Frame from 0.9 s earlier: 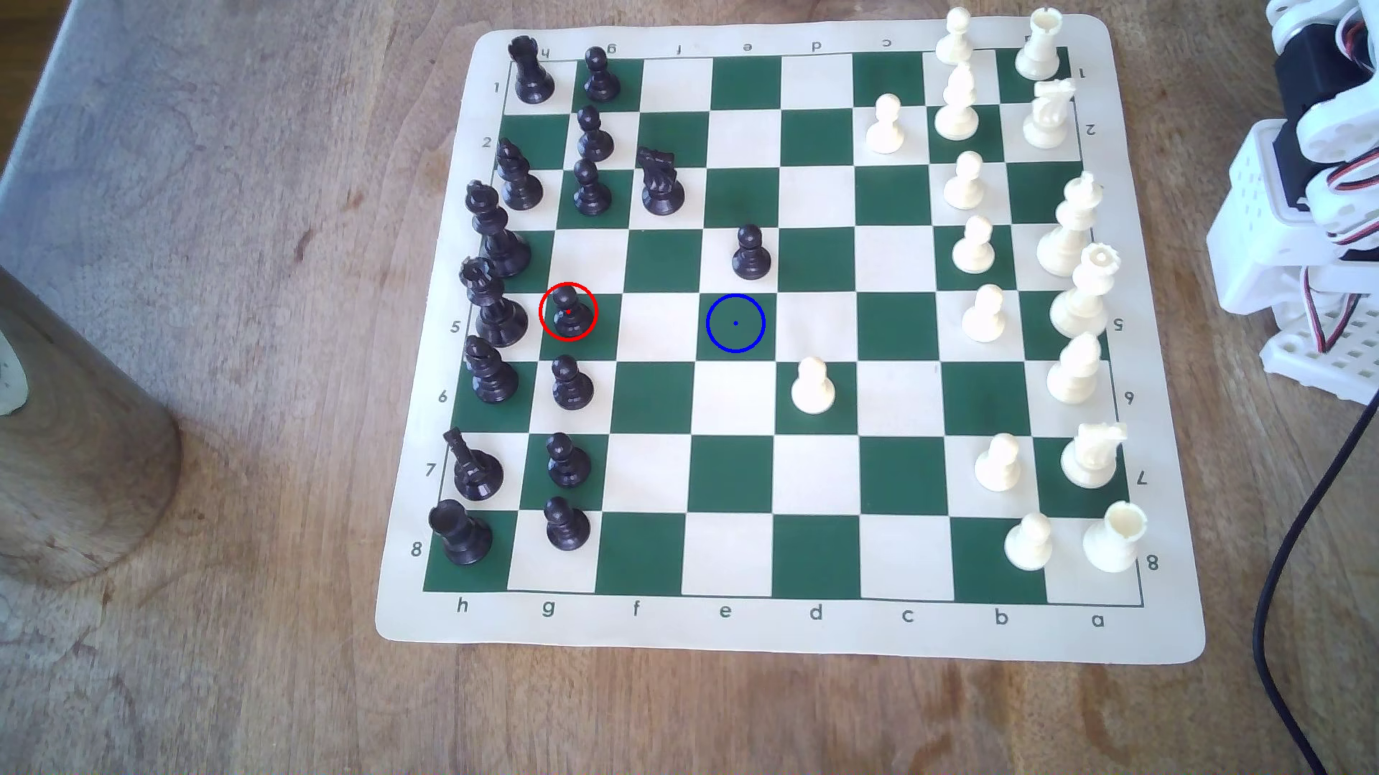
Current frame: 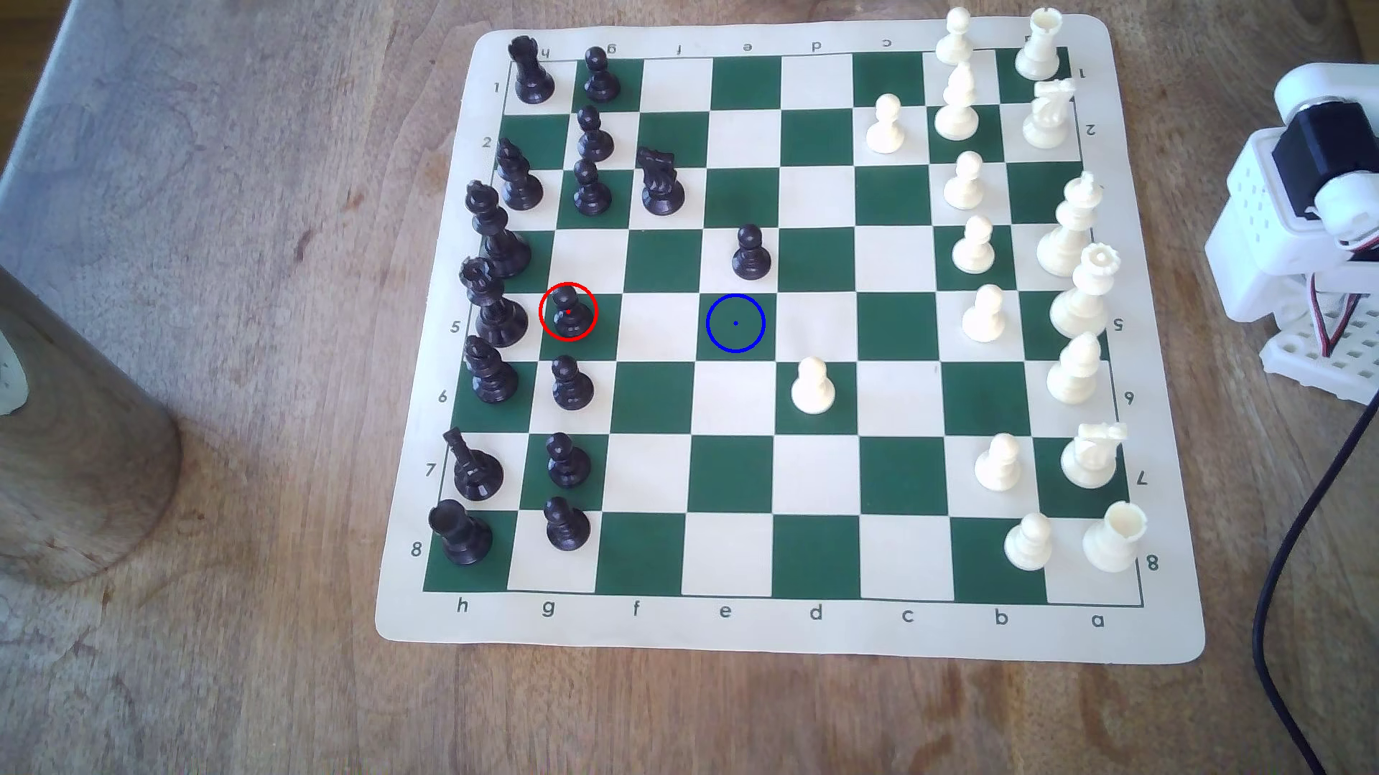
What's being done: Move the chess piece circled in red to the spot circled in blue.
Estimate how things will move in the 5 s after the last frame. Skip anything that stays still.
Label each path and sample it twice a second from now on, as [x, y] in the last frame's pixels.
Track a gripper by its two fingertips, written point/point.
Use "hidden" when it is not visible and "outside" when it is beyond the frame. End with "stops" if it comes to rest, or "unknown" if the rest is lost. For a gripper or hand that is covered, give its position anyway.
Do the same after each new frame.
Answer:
gripper: outside outside [705, 105]/[709, 53] [659, 188]/[667, 144] [592, 264]/[602, 222] [570, 250]/[585, 206] [548, 273]/[563, 237] [547, 293]/[562, 256] [570, 315]/[584, 280] [563, 325]/[576, 291] [552, 322]/[559, 303]

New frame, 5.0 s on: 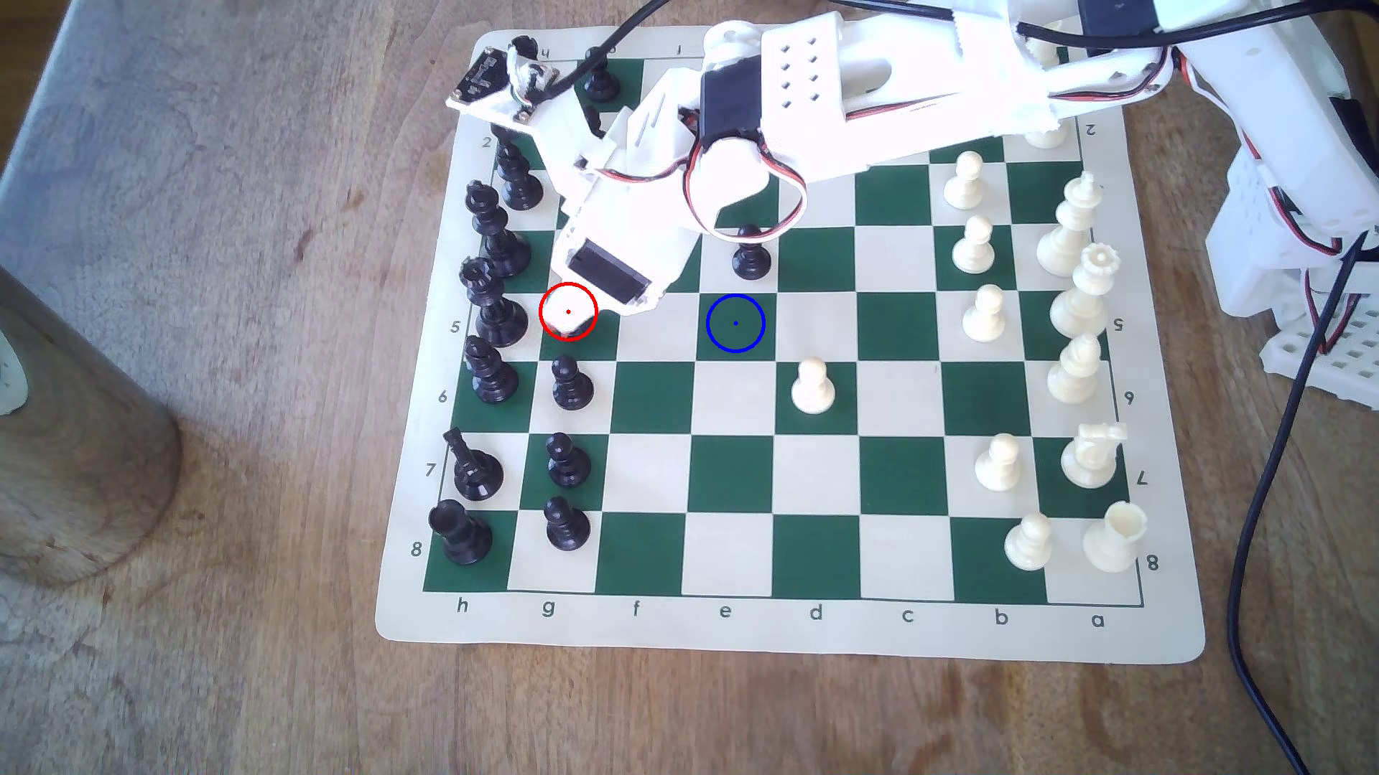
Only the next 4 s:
black pawn: [569, 310] [567, 306] [584, 254] [667, 269] [721, 287] [729, 312] stops
gripper: [552, 322]/[559, 303] [540, 314]/[544, 304] [566, 261]/[571, 250] [670, 284]/[673, 273] [702, 309]/[704, 298] [710, 325]/[712, 306] [737, 314]/[743, 265] [822, 248]/[827, 193] [993, 200]/[992, 144]

